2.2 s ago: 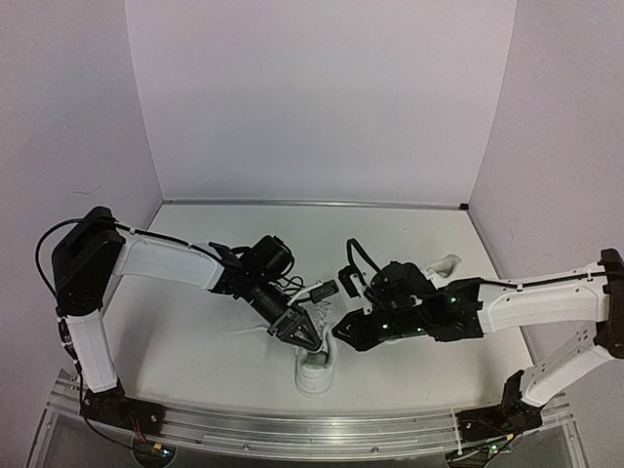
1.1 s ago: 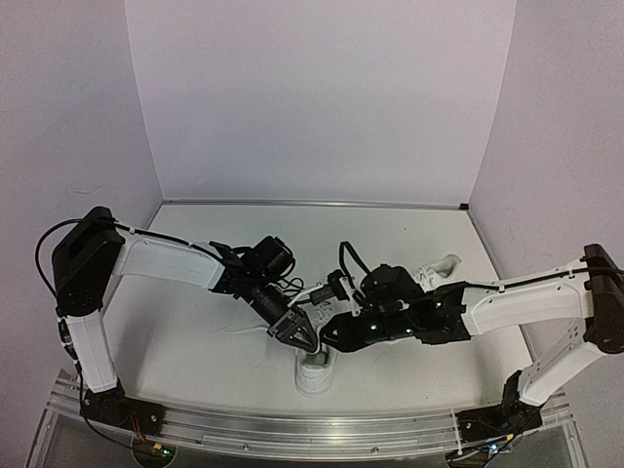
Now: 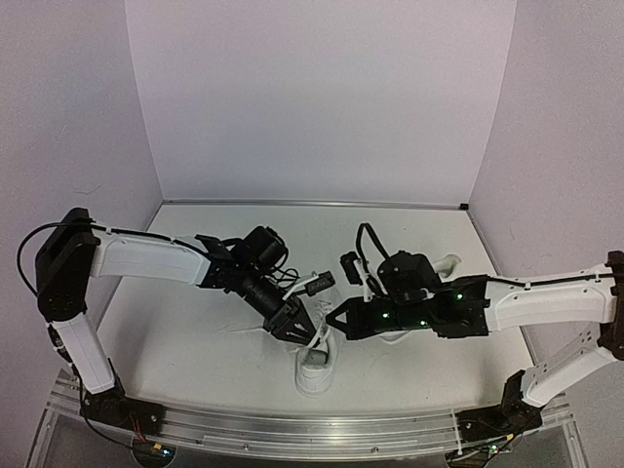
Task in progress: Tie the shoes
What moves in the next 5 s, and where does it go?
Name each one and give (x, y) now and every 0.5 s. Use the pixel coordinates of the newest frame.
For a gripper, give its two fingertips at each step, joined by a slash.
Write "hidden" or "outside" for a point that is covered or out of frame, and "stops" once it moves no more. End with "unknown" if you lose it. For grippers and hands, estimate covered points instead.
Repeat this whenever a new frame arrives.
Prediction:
white shoelace: (312, 327) (314, 327) (316, 327) (316, 327) (316, 328) (315, 329) (309, 327) (303, 321) (307, 315) (312, 309) (314, 308)
left gripper: (313, 344)/(319, 339) (279, 325)/(283, 320) (261, 341)/(265, 337) (266, 346)/(270, 342) (277, 340)/(281, 336) (289, 335)/(293, 330) (292, 329)/(295, 324) (273, 298)/(274, 294) (221, 271)/(221, 267) (178, 266)/(176, 262) (172, 271)/(171, 267)
right gripper: (326, 321)/(326, 317) (348, 315)/(348, 311) (358, 317)/(358, 313) (356, 324)/(355, 320) (351, 333)/(350, 328) (346, 341)/(344, 336) (333, 338)/(331, 333) (346, 315)/(345, 310) (396, 305)/(395, 300) (445, 295)/(447, 290) (467, 293)/(468, 288)

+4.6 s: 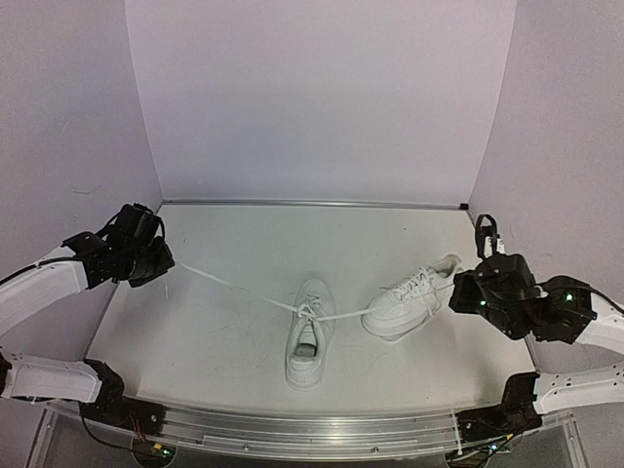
white shoelace: (312, 308) (314, 308) (316, 308) (314, 311) (316, 320) stops
left gripper: (175, 265)/(173, 261) (171, 272)/(171, 268) (168, 279)/(170, 275) (171, 279)/(172, 271) (177, 273)/(168, 249) (220, 285)/(211, 265) (259, 323)/(249, 308) (272, 342)/(264, 329) (282, 344)/(275, 334) (281, 325)/(279, 319) (279, 302)/(280, 298)
right gripper: (451, 291)/(453, 286) (469, 293)/(470, 289) (487, 296)/(487, 292) (459, 303)/(461, 294) (455, 311)/(457, 283) (422, 317)/(411, 292) (411, 320)/(398, 294) (409, 320)/(396, 293) (410, 319)/(396, 293) (410, 319)/(396, 293) (408, 324)/(395, 300)

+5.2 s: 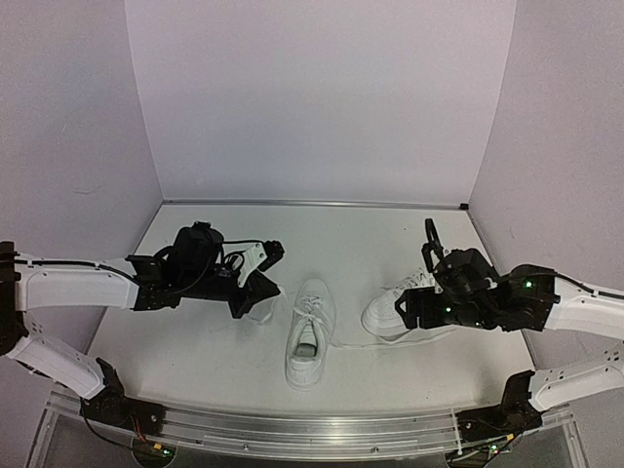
left gripper: (280, 293)/(280, 291) (281, 302)/(281, 299) (282, 304)/(282, 301) (282, 305)/(282, 302) (283, 306)/(283, 303) (283, 305)/(283, 302) stops
right gripper: (407, 327)/(395, 305) (414, 348)/(411, 333) (416, 346)/(411, 333) (418, 344)/(412, 333) (418, 344)/(411, 334) (415, 344)/(408, 335) (413, 343)/(408, 335) (412, 342)/(407, 335) (410, 340)/(405, 333) (408, 338)/(403, 332) (406, 329)/(403, 325)

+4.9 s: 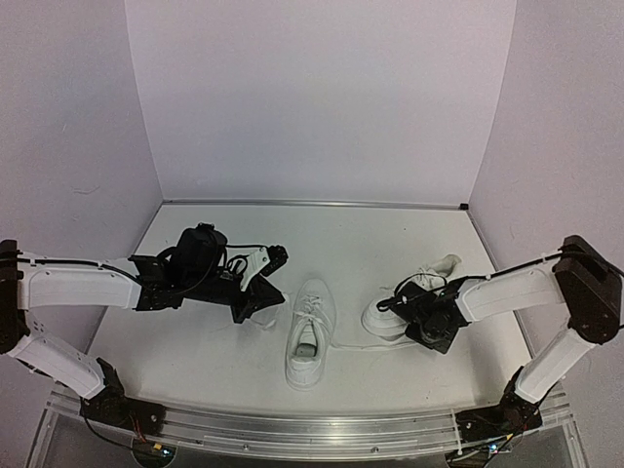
white shoelace: (319, 321) (317, 310) (309, 296) (303, 298) (298, 302) (295, 305) (294, 308) stops
left gripper: (285, 301)/(285, 298) (285, 301)/(285, 298) (286, 300)/(286, 298) (285, 300)/(285, 297) (285, 300)/(285, 297) (287, 300)/(286, 296) (290, 301)/(289, 296) (291, 299)/(290, 295) (291, 298)/(290, 294) (274, 287)/(262, 269) (268, 290)/(265, 277)
right gripper: (409, 339)/(406, 335) (386, 260)/(383, 256) (336, 202)/(334, 198) (314, 222)/(312, 218) (297, 244)/(296, 241) (293, 263)/(292, 258) (292, 279)/(291, 274) (285, 291)/(282, 287) (286, 293)/(285, 289) (290, 295)/(289, 290) (296, 293)/(295, 288)

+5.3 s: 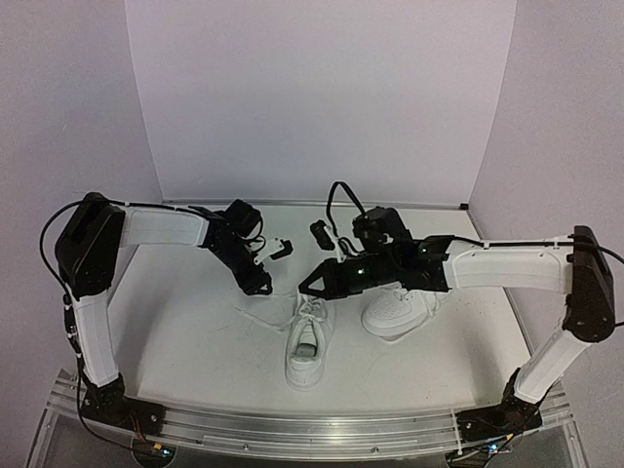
white shoelace: (293, 311) (292, 309) (288, 302) (286, 297) (294, 307) (311, 326) (320, 332) (318, 338) (315, 340) stops
left gripper: (267, 294)/(272, 289) (260, 295)/(263, 292) (239, 258)/(240, 255) (214, 242)/(214, 238) (244, 295)/(245, 290) (340, 378)/(343, 373) (388, 379)/(391, 370) (360, 338)/(357, 309) (276, 256)/(256, 239) (257, 250)/(237, 241) (266, 265)/(252, 258)
right gripper: (299, 292)/(298, 287) (301, 292)/(300, 287) (302, 290)/(301, 285) (307, 283)/(307, 279) (313, 278)/(312, 274) (310, 279)/(309, 275) (310, 279)/(309, 275) (308, 279)/(307, 275) (278, 303)/(277, 298) (272, 319)/(270, 314) (287, 319)/(284, 315)

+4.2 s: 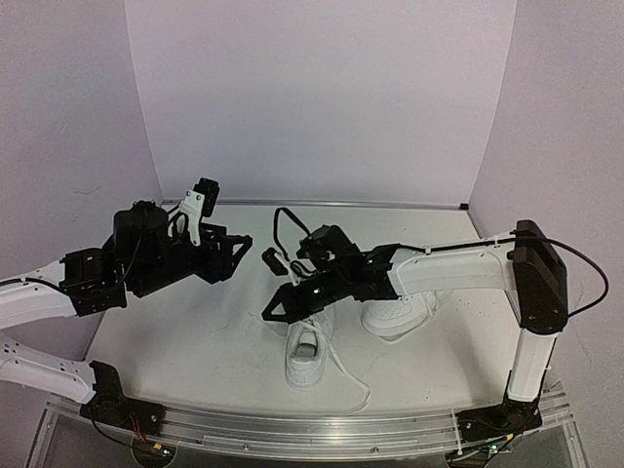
left gripper: (252, 241)/(227, 231) (260, 256)/(243, 248) (269, 272)/(259, 265) (276, 283)/(271, 277) (279, 285)/(276, 280) (288, 290)/(289, 285) (291, 299)/(293, 294) (297, 304)/(299, 299) (306, 317)/(309, 313) (296, 316)/(299, 312) (296, 316)/(299, 312)
right gripper: (263, 319)/(261, 314) (278, 319)/(276, 314) (293, 320)/(290, 315) (304, 318)/(301, 313) (309, 313)/(306, 308) (312, 313)/(309, 308) (325, 327)/(323, 322) (325, 336)/(323, 331) (329, 336)/(327, 331) stops

